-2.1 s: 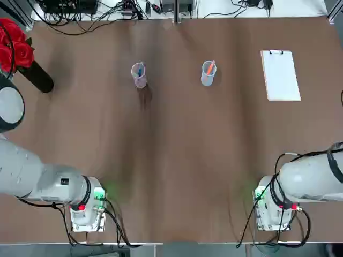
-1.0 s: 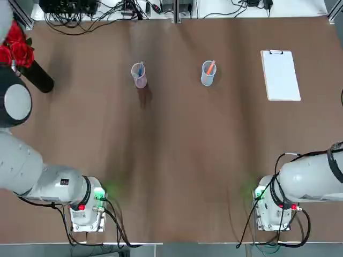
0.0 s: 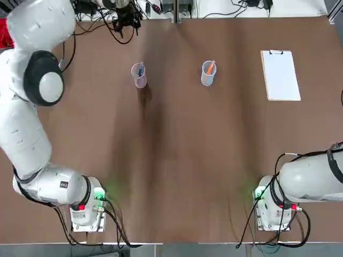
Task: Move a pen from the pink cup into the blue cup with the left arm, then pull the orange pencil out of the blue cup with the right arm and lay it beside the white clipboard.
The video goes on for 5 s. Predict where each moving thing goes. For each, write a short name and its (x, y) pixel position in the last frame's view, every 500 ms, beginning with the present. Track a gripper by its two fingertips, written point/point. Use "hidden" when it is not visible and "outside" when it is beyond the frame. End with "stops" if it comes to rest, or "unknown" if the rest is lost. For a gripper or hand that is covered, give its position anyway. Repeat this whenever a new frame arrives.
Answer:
blue pen: (140, 73) (140, 73) (140, 73) (140, 73) (140, 73) (140, 73) (140, 73) (140, 73) (141, 72) (139, 65) (142, 56)
left gripper: (122, 37)/(137, 35) (132, 52)/(145, 51) (137, 62)/(147, 62) (139, 63)/(147, 63) (139, 63)/(146, 63) (138, 64)/(145, 64) (139, 64)/(144, 64) (140, 64)/(144, 64) (140, 62)/(143, 62) (137, 54)/(141, 54) (140, 44)/(144, 44)

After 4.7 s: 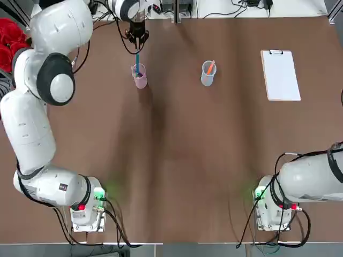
blue pen: (138, 61) (145, 52) (165, 53) (184, 54) (203, 56) (205, 61) (206, 66) (208, 71) stops
left gripper: (136, 49)/(139, 49) (143, 41)/(147, 41) (161, 43)/(165, 43) (180, 46)/(183, 45) (198, 48)/(201, 47) (200, 54)/(203, 53) (198, 57)/(205, 52) (190, 53)/(204, 42) (174, 37)/(189, 27) (147, 25)/(163, 17) outside
right gripper: outside outside outside outside outside outside outside outside outside (257, 17)/(271, 24) (229, 34)/(241, 41)

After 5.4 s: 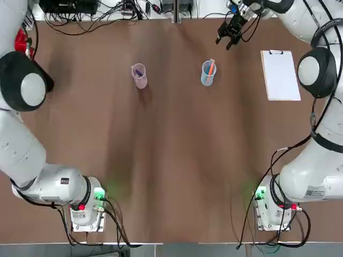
right gripper: (217, 43)/(227, 49) (212, 54)/(222, 58) (210, 60)/(218, 64) (211, 62)/(217, 66) (212, 62)/(217, 65) (213, 61)/(217, 64) (213, 62)/(216, 64) (212, 62)/(216, 63) (212, 62)/(215, 63) (213, 60)/(216, 62) (214, 58)/(217, 60)

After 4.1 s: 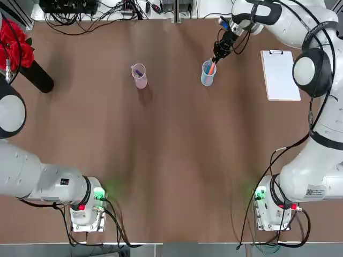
orange pencil: (210, 72) (210, 70) (211, 69) (212, 67) (215, 62) (224, 57) (244, 62) (257, 70) (260, 75) (257, 73) (256, 71)
right gripper: (212, 62)/(215, 63) (213, 60)/(216, 61) (214, 58)/(217, 60) (215, 56)/(218, 57) (219, 50)/(222, 51) (227, 45)/(230, 46) (245, 49)/(248, 50) (257, 58)/(260, 59) (258, 63)/(262, 64) (255, 62)/(258, 62) (252, 60)/(256, 60)

